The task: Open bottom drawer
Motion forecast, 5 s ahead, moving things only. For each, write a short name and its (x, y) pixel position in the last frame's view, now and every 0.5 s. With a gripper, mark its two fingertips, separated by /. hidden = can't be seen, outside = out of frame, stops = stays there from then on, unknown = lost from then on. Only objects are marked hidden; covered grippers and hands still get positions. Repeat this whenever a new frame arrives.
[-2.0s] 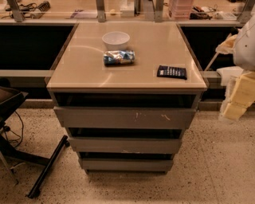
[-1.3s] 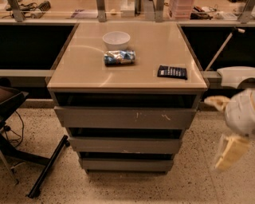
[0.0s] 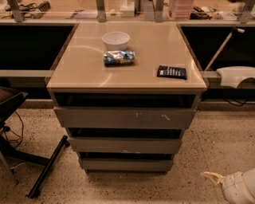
robot gripper: (202, 174)/(213, 202) (182, 179)/(190, 202) (163, 185)/(167, 202) (162, 176)/(161, 202) (164, 173)/(159, 202) (169, 174)/(155, 202) (177, 170)/(153, 197) (176, 160)/(151, 184) (176, 157)/(150, 179) (171, 156)/(146, 180) (157, 155)/(135, 182)

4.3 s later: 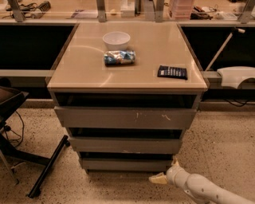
robot gripper: (175, 157)/(149, 179) (161, 156)/(139, 181) (154, 155)/(133, 181) (149, 154)/(129, 180) (148, 155)/(128, 177) (148, 154)/(127, 174) (145, 149)/(123, 166) (145, 149)/(123, 165) (143, 153)/(123, 171) (142, 153)/(124, 169) (137, 154)/(124, 167)

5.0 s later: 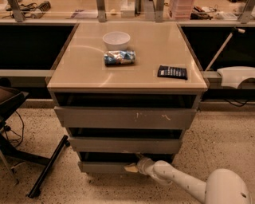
robot gripper: (137, 154)/(124, 167) (133, 157)/(124, 169) (131, 160)/(123, 169) (129, 162)/(122, 170) (127, 165)/(120, 172) (127, 164)/(122, 171) (127, 164)/(122, 171) (130, 163)/(121, 171) (135, 160)/(118, 173) (138, 159)/(117, 176) (143, 159)/(119, 176)

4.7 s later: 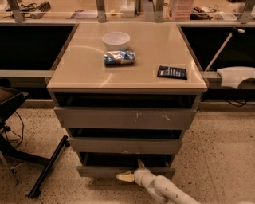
robot gripper: (139, 159)/(117, 176) (145, 158)/(120, 175) (147, 157)/(121, 174) (148, 157)/(121, 174) (148, 157)/(121, 173) (144, 156)/(118, 175) (141, 156)/(116, 176) (140, 156)/(115, 177) (141, 155)/(116, 175) stops

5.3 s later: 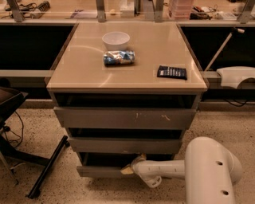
gray bottom drawer: (126, 167) (126, 167) (126, 167) (126, 167) (126, 167) (126, 167) (126, 168) (126, 169) (126, 169) (126, 170) (126, 172)
robot gripper: (144, 154)/(121, 171) (145, 154)/(121, 173) (147, 155)/(123, 174) (147, 156)/(124, 174) (145, 158)/(125, 175) (143, 160)/(125, 176) (139, 161)/(124, 177) (140, 162)/(125, 179) (140, 164)/(125, 180) (140, 166)/(125, 183) (140, 169)/(125, 186)

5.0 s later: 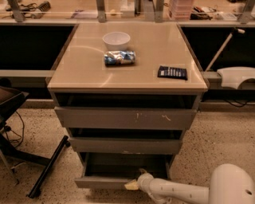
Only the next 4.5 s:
gray bottom drawer: (126, 172) (126, 172) (126, 173) (126, 173) (126, 173) (125, 174) (125, 175) (125, 176) stops
robot gripper: (140, 169)/(125, 186) (138, 170)/(124, 187) (138, 172)/(124, 188) (138, 172)/(124, 188) (137, 173)/(124, 189) (137, 175)/(125, 190) (137, 177)/(125, 191) (136, 181)/(125, 195) (136, 182)/(125, 195) (135, 184)/(125, 198)

